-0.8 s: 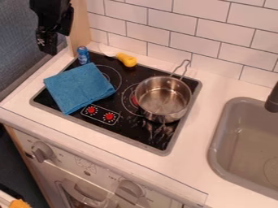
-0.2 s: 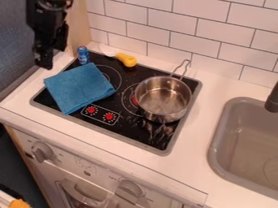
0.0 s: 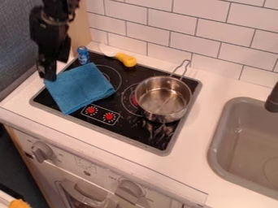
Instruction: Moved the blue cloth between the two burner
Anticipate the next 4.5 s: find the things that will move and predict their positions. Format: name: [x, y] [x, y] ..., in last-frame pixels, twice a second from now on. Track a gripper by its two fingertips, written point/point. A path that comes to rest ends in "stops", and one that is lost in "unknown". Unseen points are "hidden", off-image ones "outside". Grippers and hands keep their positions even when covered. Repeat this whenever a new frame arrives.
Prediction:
blue cloth: [79, 88] [79, 88] [81, 87] [99, 84] [112, 86] [122, 88] [131, 91] [129, 94] stops
steel pan: [163, 98] [163, 98] [163, 98] [163, 98] [167, 99] [171, 101] [175, 103] [177, 104] stops
yellow-handled spoon: [119, 56] [119, 56] [119, 56] [119, 56] [122, 55] [125, 55] [129, 54] stops
black robot gripper: [48, 79]/[53, 81] [58, 96]/[63, 97] [62, 98]/[67, 99] [81, 95]/[86, 97] [94, 97]/[100, 98] [104, 99]/[110, 101] [114, 102]/[119, 103] [103, 97]/[108, 98] [90, 74]/[95, 76] [87, 70]/[93, 72]

